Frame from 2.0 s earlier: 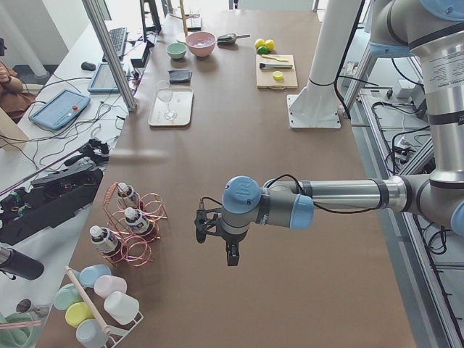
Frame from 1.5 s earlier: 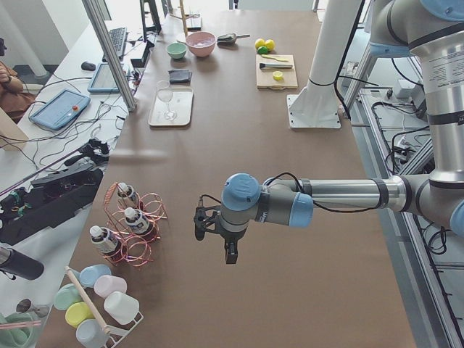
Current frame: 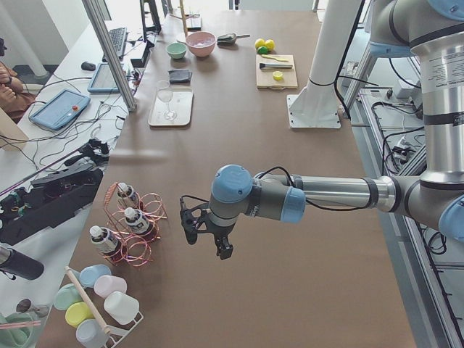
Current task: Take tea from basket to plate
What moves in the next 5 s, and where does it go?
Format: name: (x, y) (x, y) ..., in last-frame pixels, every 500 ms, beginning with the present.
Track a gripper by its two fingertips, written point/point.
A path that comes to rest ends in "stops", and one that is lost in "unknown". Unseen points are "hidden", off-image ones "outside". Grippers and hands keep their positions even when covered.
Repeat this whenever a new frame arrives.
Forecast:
copper wire bottle basket: (135, 226) (135, 226) (135, 226) (135, 226) (135, 226) (135, 226) (135, 226) (135, 226) (135, 226) (135, 226) (158, 202)
tea bottle with white cap: (130, 199) (130, 199) (130, 199) (130, 199) (130, 199) (130, 199) (130, 199) (130, 199) (130, 199) (131, 199) (151, 177)
tea bottle with white cap: (141, 224) (141, 224) (141, 224) (141, 224) (141, 224) (141, 224) (141, 224) (141, 224) (141, 224) (140, 224) (164, 199)
tea bottle with white cap: (108, 244) (108, 244) (108, 244) (108, 244) (108, 244) (108, 244) (108, 244) (108, 244) (108, 244) (107, 243) (134, 218)
robot's left gripper: (219, 254)/(210, 227) (203, 234)/(183, 214) (169, 216)/(142, 201) (142, 205)/(116, 190) (130, 202)/(104, 187) (127, 204)/(101, 189) (127, 205)/(102, 192) (127, 210)/(102, 198) (122, 207)/(99, 196) (112, 200)/(105, 197) (119, 186)/(112, 183)
robot's right gripper: (237, 11)/(238, 5) (236, 11)/(237, 5) (231, 15)/(230, 10) (227, 21)/(223, 18) (225, 29)/(218, 27) (223, 34)/(214, 32) (216, 36)/(204, 34) (214, 39)/(201, 37) (215, 47)/(202, 44) (221, 48)/(207, 45) (222, 47)/(208, 45)

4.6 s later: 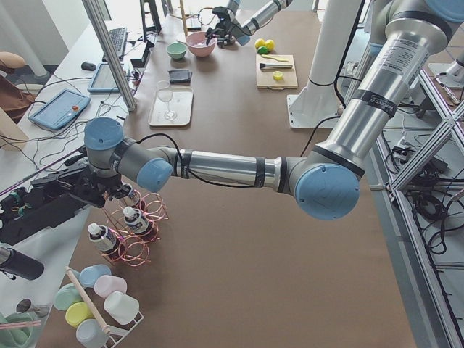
copper wire bottle basket: (135, 225) (164, 196) (192, 167) (209, 144) (223, 123) (233, 108) (236, 100) (240, 94) stops
tea bottle with white cap: (131, 198) (155, 172) (179, 146) (195, 127) (209, 110) (219, 96) (224, 87) (229, 80) (234, 80) stops
tea bottle with white cap: (140, 223) (170, 192) (200, 162) (216, 139) (231, 118) (241, 103) (244, 96) (248, 91) stops
tea bottle with white cap: (106, 241) (140, 212) (175, 183) (195, 159) (213, 136) (225, 119) (228, 111) (230, 104) stops
robot's left gripper: (111, 198)/(105, 195) (125, 179)/(118, 176) (173, 133)/(167, 131) (199, 94)/(193, 93) (216, 76)/(211, 76) (235, 71)/(230, 71) (241, 64)/(236, 64) (243, 63)/(238, 63) (240, 66)/(236, 66) stops
robot's right gripper: (221, 48)/(207, 45) (223, 47)/(208, 44) (235, 54)/(220, 53) (240, 56)/(224, 55) (238, 53)/(222, 50) (236, 53)/(220, 49) (235, 53)/(219, 49) (235, 53)/(219, 50) (235, 53)/(219, 50) (237, 54)/(221, 52) (241, 58)/(224, 58)

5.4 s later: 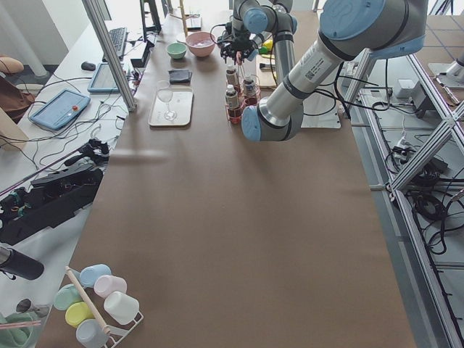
tea bottle with white cap: (233, 82) (233, 82) (233, 82) (233, 82) (233, 82) (233, 82) (233, 81) (229, 72) (226, 63) (215, 56) (198, 51)
robot's left gripper: (240, 66)/(235, 66) (240, 65)/(235, 65) (240, 65)/(235, 65) (240, 66)/(235, 65) (240, 66)/(235, 65) (240, 67)/(235, 67) (239, 67)/(234, 67) (238, 68)/(234, 68) (238, 68)/(233, 68) (237, 68)/(232, 68) (229, 66)/(224, 66)
robot's right gripper: (243, 62)/(226, 63) (242, 64)/(225, 65) (237, 68)/(221, 67) (235, 68)/(221, 68) (231, 69)/(226, 69) (233, 70)/(227, 70) (233, 68)/(227, 68) (229, 60)/(223, 60) (225, 45)/(218, 45) (214, 28)/(208, 27) (188, 34)/(183, 33)

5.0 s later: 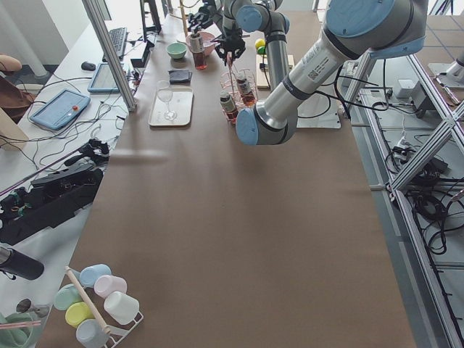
copper wire bottle basket: (237, 94) (216, 111) (192, 141) (168, 172) (154, 190) (143, 203) (133, 216) (133, 221) (134, 225) stops
tea bottle with white cap: (198, 51) (182, 60) (178, 68) (174, 76) (174, 80) stops
tea bottle with white cap: (245, 89) (224, 107) (200, 137) (176, 168) (162, 185) (151, 198) (141, 210) (143, 216) (145, 221) stops
tea bottle with white cap: (229, 107) (206, 123) (177, 155) (148, 186) (133, 206) (121, 221) (110, 235) (111, 240) (112, 244) stops
robot's left gripper: (229, 66)/(224, 66) (214, 67)/(209, 66) (195, 93)/(189, 92) (159, 133)/(153, 132) (124, 172)/(117, 171) (106, 183)/(98, 182) (105, 189)/(98, 188) (107, 198)/(99, 197) (115, 198)/(98, 194) (126, 187)/(98, 181) (165, 204)/(141, 191)
robot's right gripper: (188, 35)/(183, 33) (167, 48)/(164, 46) (164, 57)/(161, 54) (165, 62)/(163, 59) (168, 66)/(166, 62) (170, 67)/(167, 64) (171, 67)/(168, 64) (172, 65)/(167, 59) (175, 64)/(168, 56) (172, 55)/(162, 47) (177, 53)/(165, 47)

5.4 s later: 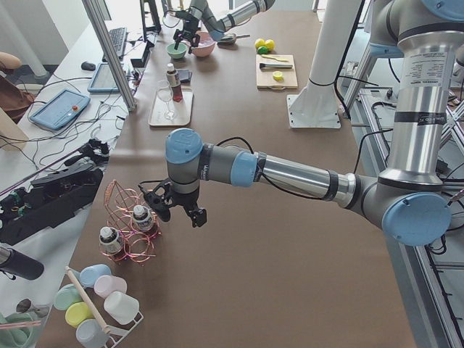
robot's left gripper: (194, 225)/(176, 206) (208, 243)/(198, 218) (217, 254)/(212, 228) (217, 259)/(221, 232) (222, 260)/(226, 233) (222, 255)/(222, 228) stops
robot's right gripper: (189, 54)/(176, 50) (214, 50)/(200, 49) (231, 44)/(218, 44) (242, 32)/(233, 31) (246, 23)/(239, 20) (246, 17)/(241, 11) (235, 11)/(233, 5) (233, 13)/(233, 7) stops

